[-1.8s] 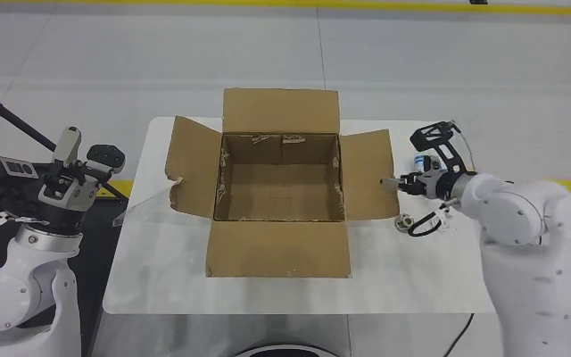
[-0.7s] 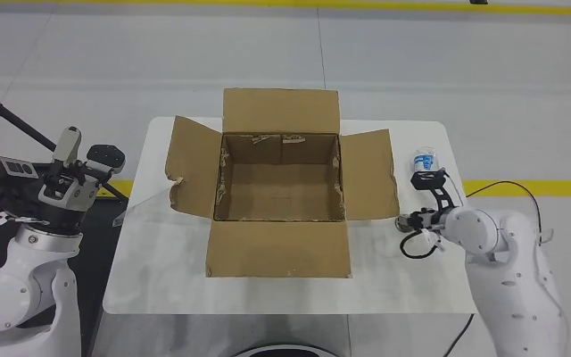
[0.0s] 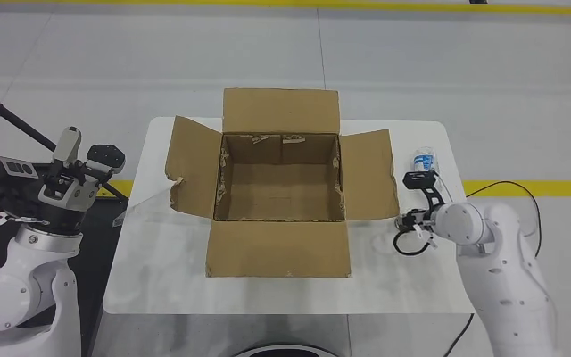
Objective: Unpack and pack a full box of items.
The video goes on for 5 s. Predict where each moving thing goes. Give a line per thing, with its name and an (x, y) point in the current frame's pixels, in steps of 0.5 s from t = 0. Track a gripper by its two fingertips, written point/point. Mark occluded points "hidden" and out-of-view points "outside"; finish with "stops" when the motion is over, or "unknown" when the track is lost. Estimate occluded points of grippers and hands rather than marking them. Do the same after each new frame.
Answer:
metal flange: (404, 223) (404, 223) (409, 220) (408, 220) (408, 220) (408, 218) (411, 211) (418, 184) (409, 142) (362, 121) (310, 110)
robot's right gripper: (393, 220)/(414, 218) (394, 220)/(410, 219) (408, 217)/(410, 216) (404, 217)/(429, 217) (399, 216)/(424, 215) (397, 218)/(419, 217) (401, 217)/(413, 217) (419, 186)/(431, 186) (408, 128)/(421, 124) (366, 116)/(378, 105) (306, 112)/(316, 101)

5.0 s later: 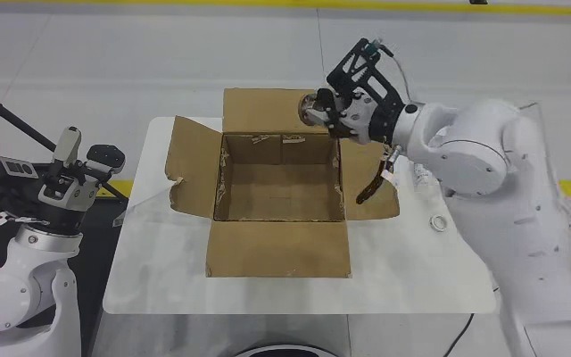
metal flange: (310, 110) (289, 152) (281, 180) (286, 188) stops
robot's right gripper: (306, 112)/(316, 101) (280, 154)/(287, 145) (276, 184)/(281, 176) (281, 190)/(287, 183) (264, 195)/(286, 167) (251, 192)/(273, 158) (327, 173)/(367, 144) (429, 208)/(474, 207) (438, 214)/(471, 218) (435, 217)/(463, 221) (435, 218)/(459, 221)

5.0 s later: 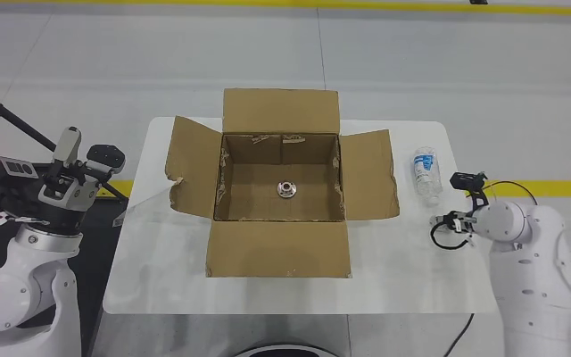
white tape roll: (438, 222) (438, 222) (439, 218) (435, 196) (384, 143) (334, 148) hidden hidden hidden hidden (304, 192)
robot's right gripper: (435, 218)/(459, 221) (433, 220)/(454, 223) (438, 220)/(449, 222) (455, 200)/(456, 200) (430, 123)/(431, 123) (319, 142)/(320, 141) (307, 176)/(307, 175) (302, 188)/(309, 178) (292, 187)/(303, 170) (329, 162)/(357, 140) (418, 171)/(477, 163)

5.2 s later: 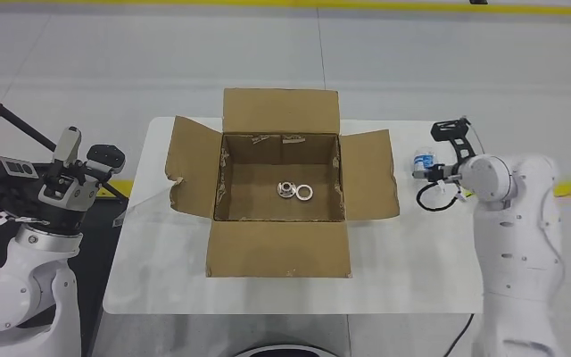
plastic bottle with blue label: (427, 175) (427, 175) (430, 167) (433, 157) (399, 156) (339, 160) (279, 164) (278, 187) (279, 203) (282, 208) (282, 208)
robot's left gripper: (113, 150)/(68, 130) (113, 151)/(68, 130) (113, 151)/(68, 130) (113, 151)/(68, 130) (113, 151)/(68, 130) (113, 150)/(68, 130) (113, 151)/(68, 130) (114, 163)/(83, 142) (132, 189)/(122, 175) (160, 202)/(161, 197) (186, 204)/(191, 202)
robot's right gripper: (412, 174)/(466, 168) (404, 175)/(453, 169) (403, 178)/(448, 175) (415, 172)/(437, 171) (428, 127)/(455, 124) (352, 107)/(361, 99) (281, 173)/(283, 166) (273, 198)/(274, 192) (274, 213)/(276, 188) (262, 204)/(272, 151) (285, 190)/(314, 127)

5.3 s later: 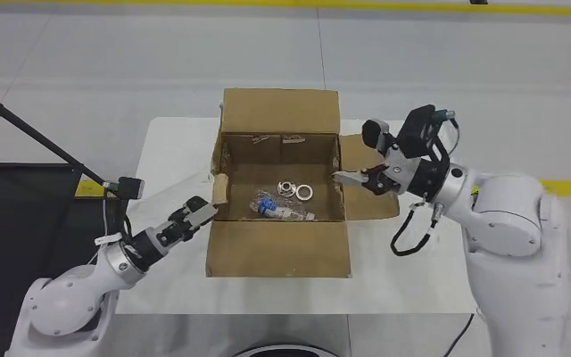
cardboard box: (289, 183) (291, 183) (291, 183) (289, 183) (282, 183) (280, 183) (279, 183) (279, 182) (279, 176) (280, 166) (280, 166)
robot's left gripper: (204, 204)/(213, 207) (226, 200)/(239, 191) (233, 201)/(251, 190) (233, 200)/(251, 188) (219, 186)/(228, 172) (176, 220)/(182, 207) (197, 254)/(201, 248) (211, 256)/(207, 247) (209, 247)/(190, 232) (208, 222)/(186, 203) (219, 204)/(213, 187)
robot's right gripper: (332, 179)/(365, 125) (349, 175)/(381, 131) (393, 156)/(413, 147) (383, 161)/(390, 159) (362, 164)/(359, 149) (317, 168)/(322, 147) (302, 176)/(312, 157) (299, 178)/(310, 158) (300, 182)/(310, 163) (307, 159)/(315, 134) (308, 154)/(317, 130)

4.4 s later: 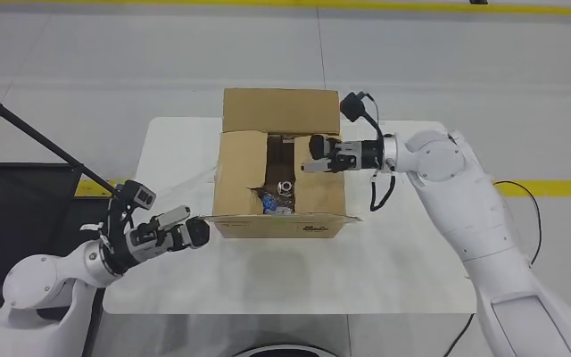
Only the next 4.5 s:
cardboard box: (280, 166) (280, 166) (280, 166) (280, 166) (278, 164) (278, 174) (279, 182) stops
robot's left gripper: (207, 229)/(183, 208) (216, 207)/(206, 190) (227, 194)/(231, 176) (234, 193)/(243, 174) (234, 193)/(242, 173) (233, 192)/(241, 171) (232, 190)/(248, 172) (234, 189)/(255, 178) (233, 188)/(255, 176) (201, 167)/(201, 148)
robot's right gripper: (303, 169)/(311, 145) (307, 156)/(316, 130) (340, 98)/(348, 106) (333, 95)/(345, 114) (326, 91)/(334, 110) (347, 86)/(340, 102) (336, 108)/(327, 123) (328, 136)/(322, 152) (330, 145)/(320, 163) (327, 146)/(319, 166)

